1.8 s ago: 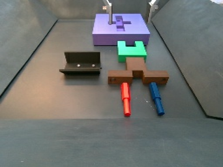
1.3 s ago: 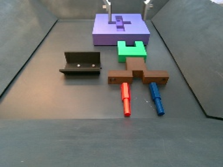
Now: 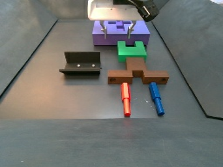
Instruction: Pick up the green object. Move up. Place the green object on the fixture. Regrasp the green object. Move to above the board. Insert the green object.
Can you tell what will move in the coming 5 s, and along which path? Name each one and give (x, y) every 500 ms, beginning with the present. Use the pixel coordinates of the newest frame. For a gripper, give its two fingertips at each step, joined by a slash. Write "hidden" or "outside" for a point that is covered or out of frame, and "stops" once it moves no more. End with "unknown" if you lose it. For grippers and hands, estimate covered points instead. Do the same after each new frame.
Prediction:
green U-shaped block: (132, 52) (132, 52) (132, 52) (132, 52) (132, 51) (131, 51) (130, 50) (130, 50) (129, 48) (125, 40) (117, 31)
gripper: (106, 37)/(127, 37) (106, 41)/(126, 42) (106, 44)/(126, 45) (107, 45)/(127, 45) (108, 47)/(127, 47) (113, 47)/(122, 47) (114, 46)/(123, 46) (114, 46)/(123, 46) (113, 43)/(122, 43) (113, 35)/(123, 35) (98, 25)/(109, 26)

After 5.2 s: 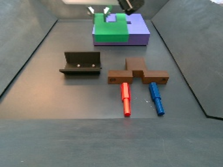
green U-shaped block: (111, 28) (100, 28) (92, 31) (84, 41) (80, 49) (79, 53) (79, 55) stops
gripper: (93, 22)/(104, 22) (81, 19)/(92, 19) (72, 21)/(84, 21) (66, 27)/(78, 27) (61, 36)/(72, 38) (63, 41)/(74, 43) (63, 43)/(74, 44) (56, 42)/(81, 44) (52, 40)/(78, 41) (47, 36)/(75, 40) (47, 37)/(74, 41)

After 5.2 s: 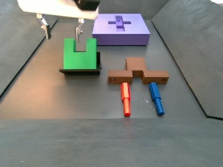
gripper: (48, 37)/(75, 41) (51, 38)/(79, 40) (56, 44)/(82, 46) (56, 44)/(82, 47) (56, 44)/(81, 47) (57, 44)/(82, 47) (57, 44)/(82, 47) (55, 45)/(80, 48) (62, 45)/(73, 46) (61, 44)/(73, 45) (62, 43)/(73, 44)

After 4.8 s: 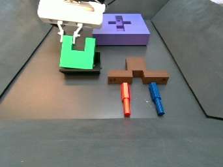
green U-shaped block: (77, 53) (78, 53) (70, 20) (64, 1) hidden hidden hidden hidden hidden (118, 5) (119, 10)
gripper: (62, 43)/(73, 44) (62, 43)/(74, 44) (51, 4)/(65, 5) outside outside outside outside outside outside outside (108, 2)/(116, 3)

